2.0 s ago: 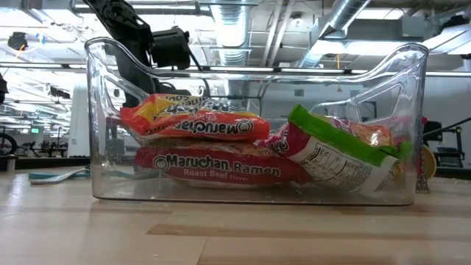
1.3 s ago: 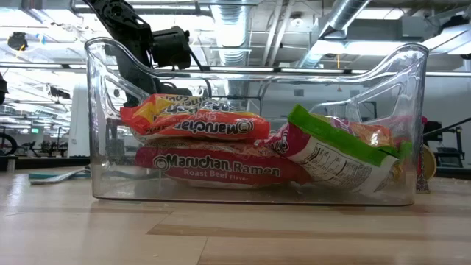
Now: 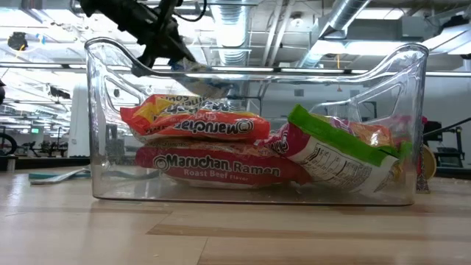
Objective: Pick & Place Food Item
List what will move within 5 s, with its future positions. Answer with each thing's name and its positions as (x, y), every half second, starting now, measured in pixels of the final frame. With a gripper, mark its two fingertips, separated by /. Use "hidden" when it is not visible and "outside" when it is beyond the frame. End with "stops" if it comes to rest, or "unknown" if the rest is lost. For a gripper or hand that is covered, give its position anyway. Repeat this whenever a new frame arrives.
blue ramen packet: (202, 79) (214, 58) (208, 12) (201, 5) (181, 49) (180, 84) (176, 89) stops
black robot gripper: (191, 63)/(196, 61) (200, 44)/(205, 42) outside outside (166, 24)/(169, 13) (168, 68)/(171, 54) (158, 79)/(162, 63) (172, 57)/(176, 45) (187, 35)/(191, 28) (201, 13)/(205, 11) (164, 63)/(172, 61)

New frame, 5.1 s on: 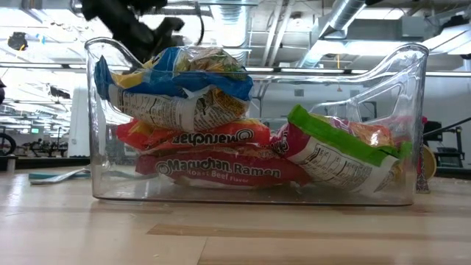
black robot gripper: (157, 73)/(166, 71) (127, 117)/(150, 114) (118, 144)/(148, 141) (120, 155)/(150, 151) (121, 159)/(150, 155) (121, 163)/(149, 159) (122, 163)/(149, 159) (123, 163)/(148, 160) (126, 162)/(144, 160) (127, 162)/(142, 160) (125, 160)/(145, 157)

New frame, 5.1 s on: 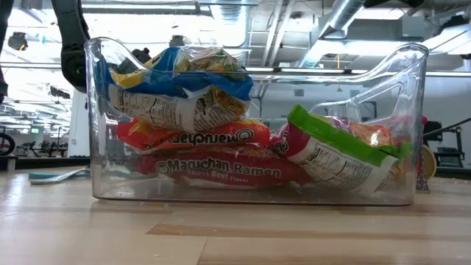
black robot gripper: (124, 159)/(146, 156) (122, 160)/(147, 157) (124, 160)/(147, 158) (131, 159)/(143, 157) (134, 158)/(141, 157) (142, 148)/(148, 146) (147, 143)/(153, 141) (161, 129)/(167, 127) (190, 102)/(195, 100) (216, 79)/(220, 77) (240, 55)/(244, 53)

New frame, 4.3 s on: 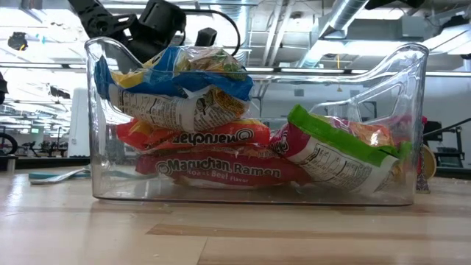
pink and green ramen packet: hidden hidden (266, 72) (275, 49) (289, 16) (299, 6) (303, 19) (298, 41) (297, 58) (303, 69) (308, 80)
black robot gripper: (206, 89)/(210, 87) (230, 65)/(234, 62) (254, 41)/(258, 38) outside outside outside outside outside (304, 5)/(312, 2) (308, 17)/(319, 6) (313, 29)/(326, 10)

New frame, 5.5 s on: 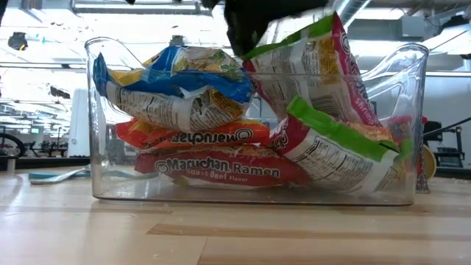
black robot gripper: (313, 6)/(330, 0) outside (266, 29)/(273, 24) (180, 50)/(205, 48) (166, 83)/(193, 81) (188, 121)/(211, 116) (192, 138)/(216, 133) (192, 141)/(214, 136) (192, 153)/(208, 149) (195, 152)/(205, 149) (199, 145)/(205, 143)

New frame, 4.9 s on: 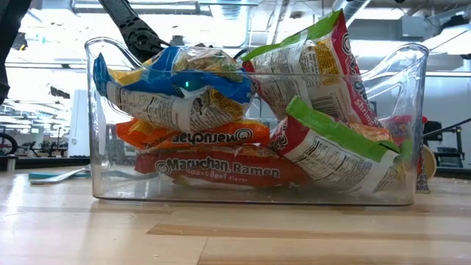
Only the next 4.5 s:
red and orange ramen packet: hidden hidden hidden (242, 92) (247, 58) (251, 25) (269, 7) (296, 0) (314, 0) (327, 21)
black robot gripper: (197, 151)/(203, 149) (205, 121)/(211, 119) (213, 91)/(219, 89) (218, 74)/(224, 71) outside outside outside outside outside outside

